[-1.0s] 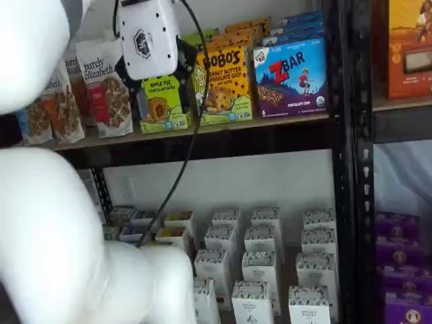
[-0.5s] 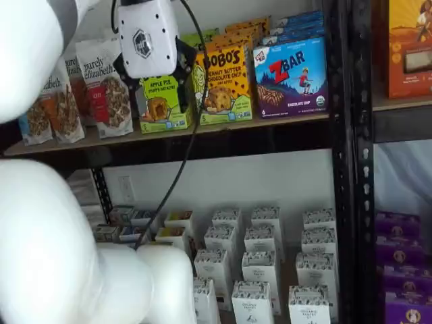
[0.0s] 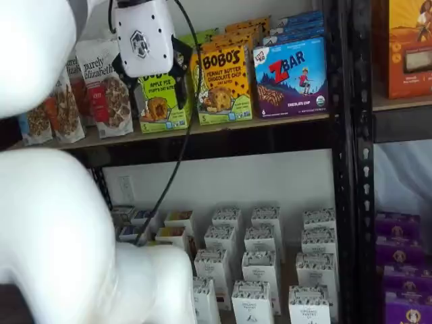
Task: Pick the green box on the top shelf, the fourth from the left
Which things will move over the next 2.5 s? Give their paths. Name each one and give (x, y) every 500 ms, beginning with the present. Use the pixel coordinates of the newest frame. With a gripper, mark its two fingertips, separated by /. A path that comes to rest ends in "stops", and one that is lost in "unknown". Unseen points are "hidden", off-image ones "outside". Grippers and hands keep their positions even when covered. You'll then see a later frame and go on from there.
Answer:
white gripper with black fingers: (134, 114)/(181, 109) (131, 108)/(175, 103) (130, 99)/(171, 93) (132, 90)/(171, 84) (134, 84)/(172, 78) (136, 80)/(172, 74)

